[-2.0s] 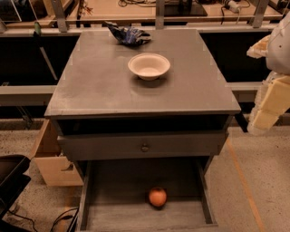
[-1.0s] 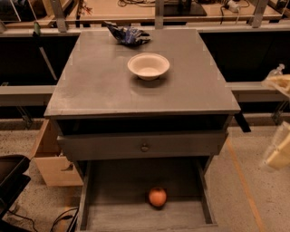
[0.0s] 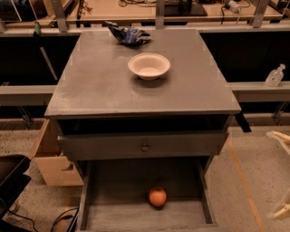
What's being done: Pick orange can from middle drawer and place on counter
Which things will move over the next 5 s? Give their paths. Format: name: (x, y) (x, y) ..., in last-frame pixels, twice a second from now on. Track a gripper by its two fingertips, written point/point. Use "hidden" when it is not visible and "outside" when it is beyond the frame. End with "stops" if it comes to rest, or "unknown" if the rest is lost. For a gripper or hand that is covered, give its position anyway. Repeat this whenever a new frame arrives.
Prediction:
white gripper with cream fingers: (267, 134)/(269, 217) (255, 138)/(255, 218) (243, 142)/(241, 219) (215, 153)/(210, 222) (195, 160)/(188, 222) (185, 165)/(179, 221) (182, 169)/(176, 222) (174, 173)/(168, 224) (168, 176)/(161, 223) (165, 175)/(158, 220) (163, 174)/(156, 218)

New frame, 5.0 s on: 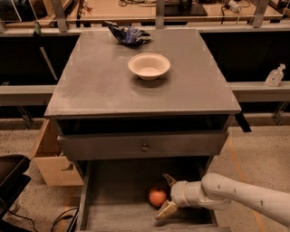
orange fruit: (158, 197) (158, 197) (158, 197) (157, 198) (155, 196) (158, 190) (168, 176) (184, 157) (201, 141) (210, 125) (209, 119)
white gripper with cream fingers: (163, 174)/(156, 218) (158, 181)/(153, 213) (154, 187)/(151, 208) (153, 187)/(150, 207) (153, 185)/(149, 206) (156, 179)/(151, 200) (165, 166)/(159, 187) (181, 146)/(174, 168) (198, 129)/(189, 152) (207, 112)/(197, 137) (207, 106)/(197, 131)

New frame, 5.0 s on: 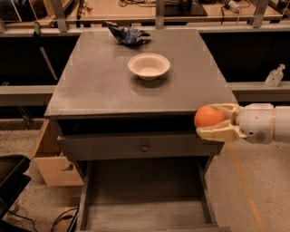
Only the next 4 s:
orange fruit: (209, 119) (204, 101) (201, 85) (202, 78) (203, 75) (204, 76) (204, 82) (203, 82) (202, 82)
white gripper with cream fingers: (207, 106)/(197, 131) (202, 89)/(192, 113) (198, 73)/(188, 97) (200, 66)/(190, 88) (202, 64)/(191, 85) (203, 65)/(192, 86) (203, 72)/(193, 91) (202, 72)/(191, 91) (200, 72)/(190, 90)

